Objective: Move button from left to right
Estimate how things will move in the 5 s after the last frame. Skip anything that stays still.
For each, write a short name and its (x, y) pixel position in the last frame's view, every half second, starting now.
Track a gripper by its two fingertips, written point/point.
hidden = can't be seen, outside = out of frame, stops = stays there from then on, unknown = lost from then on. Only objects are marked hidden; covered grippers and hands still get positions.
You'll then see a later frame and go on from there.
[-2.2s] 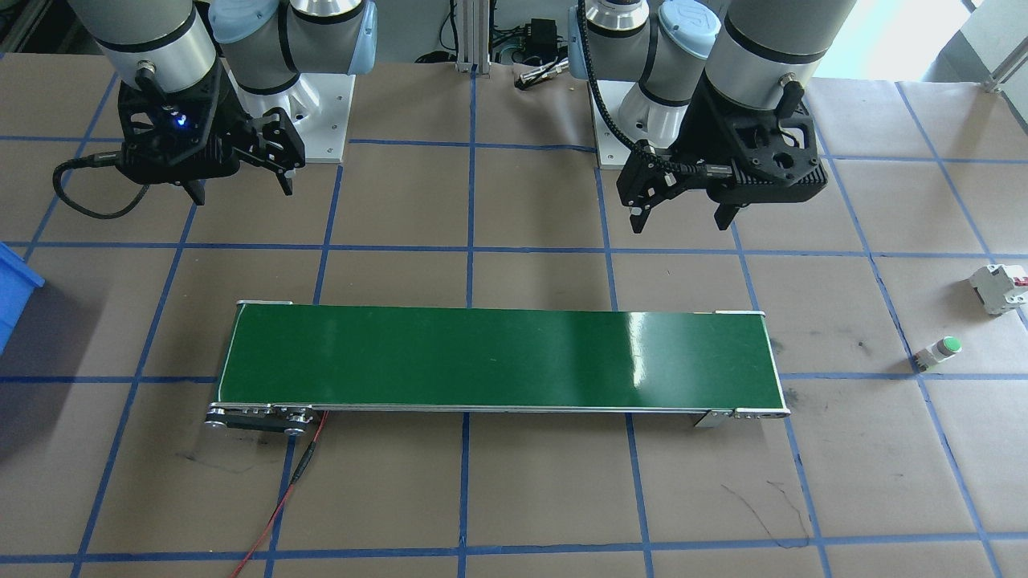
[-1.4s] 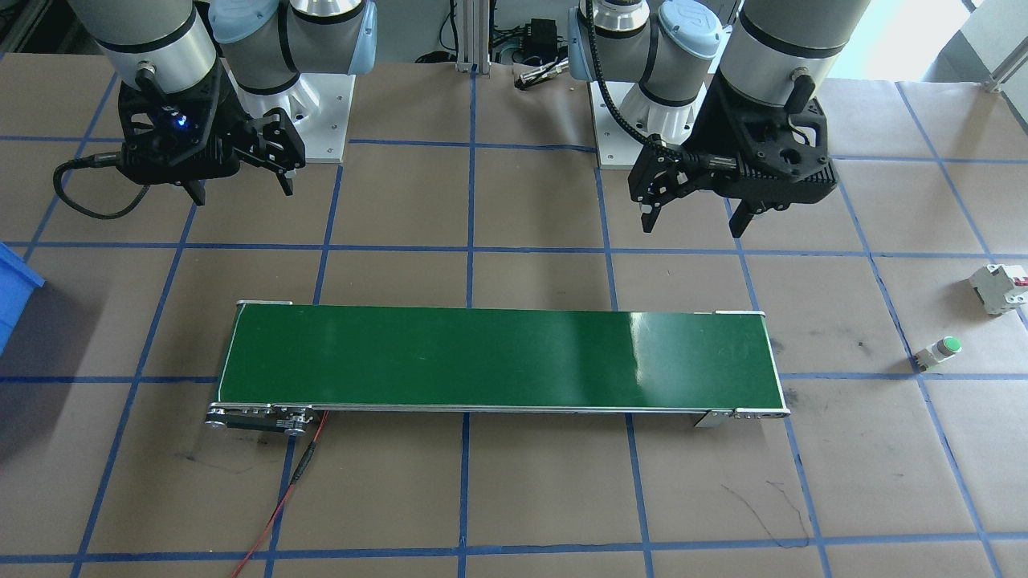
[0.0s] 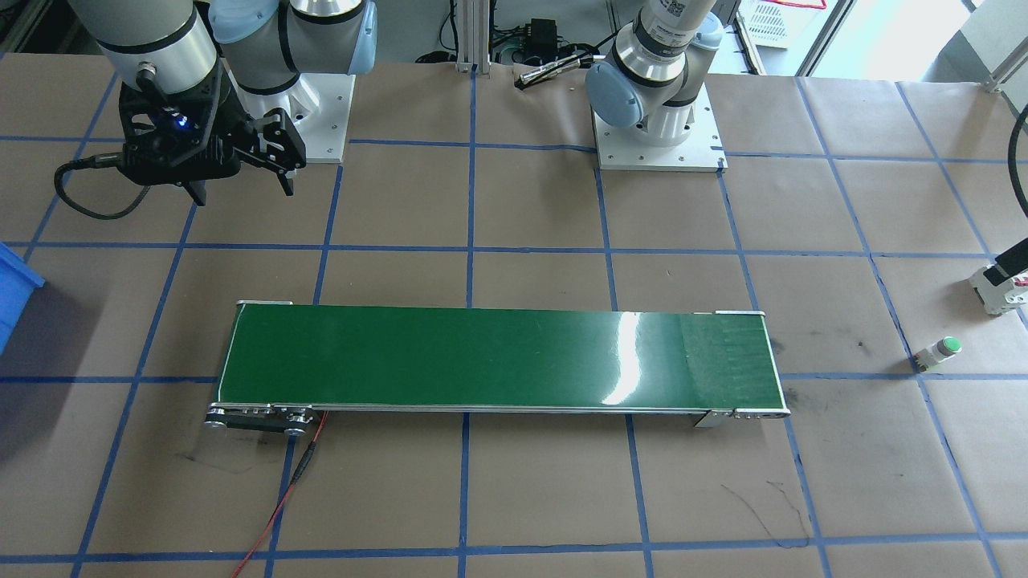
green-capped push button: (938, 352) (938, 352) (938, 352) (938, 352) (938, 352) (938, 352) (938, 352) (938, 352) (944, 349) (952, 345) (958, 342)
right gripper: (986, 278)/(1026, 289) (1002, 291)/(1026, 304) (968, 304)/(993, 314) (942, 317)/(965, 325) (931, 330)/(954, 339) (923, 337)/(945, 348) (915, 340)/(936, 353) (907, 343)/(928, 359) (916, 342)/(936, 357) (928, 339)/(946, 353) (937, 337)/(954, 350)

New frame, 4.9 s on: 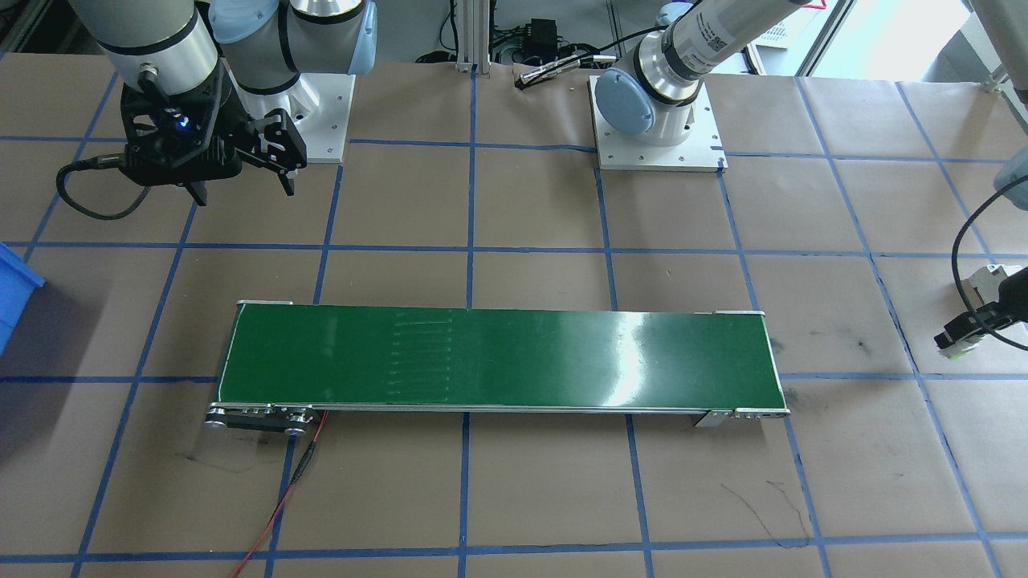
green-capped push button: (959, 342) (947, 339) (865, 339) (762, 340) (736, 343) (730, 346) (718, 347) (702, 347) (686, 347) (655, 346) (614, 346)
left gripper: (202, 204)/(291, 194) (202, 204)/(291, 194) (202, 204)/(291, 194) (202, 204)/(291, 194) (202, 204)/(291, 194) (202, 204)/(291, 194) (202, 204)/(291, 194) (202, 204)/(291, 194) (202, 204)/(291, 194) (214, 234)/(296, 218) (234, 285)/(304, 258)
right gripper: (938, 337)/(956, 350) (926, 336)/(945, 346) (848, 333)/(861, 350) (750, 330)/(755, 355) (725, 331)/(729, 358) (720, 333)/(725, 360) (719, 331)/(722, 363) (720, 325)/(722, 367) (721, 319)/(721, 371) (716, 308)/(733, 349) (707, 295)/(753, 311)

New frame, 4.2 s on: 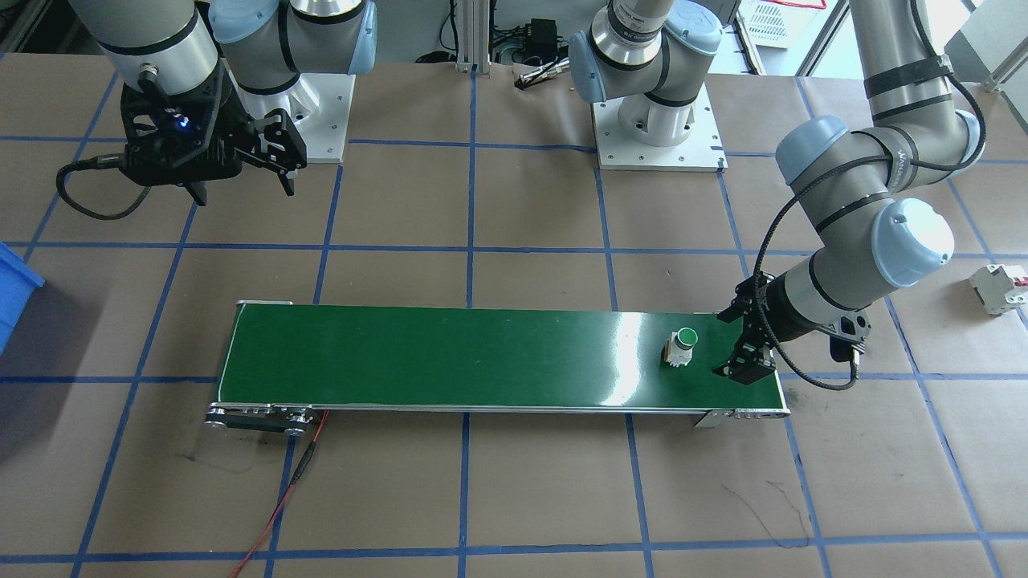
green-capped push button: (679, 347) (638, 346) (597, 346) (556, 345) (521, 344) (487, 344) (452, 343) (417, 342) (379, 343) (337, 348) (295, 352)
left gripper: (202, 204)/(291, 194) (222, 254)/(299, 234) (243, 305)/(307, 274) (262, 353)/(315, 313) (263, 360)/(317, 319) (263, 366)/(319, 325) (258, 369)/(324, 329) (250, 370)/(329, 333) (246, 372)/(329, 336) (248, 376)/(317, 339) (250, 381)/(306, 341)
right gripper: (721, 316)/(721, 372) (713, 303)/(741, 334) (704, 289)/(761, 296) (695, 275)/(780, 258) (671, 245)/(761, 235) (647, 214)/(742, 211) (641, 210)/(737, 209) stops

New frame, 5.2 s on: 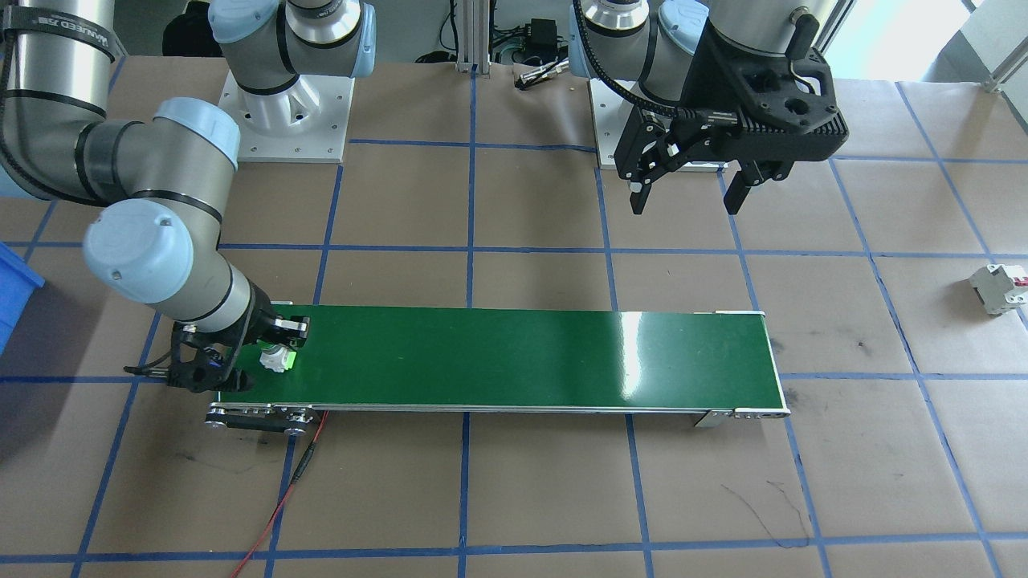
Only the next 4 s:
left gripper: (251, 382)/(302, 342) outside outside outside outside outside outside outside (141, 173)/(238, 164)

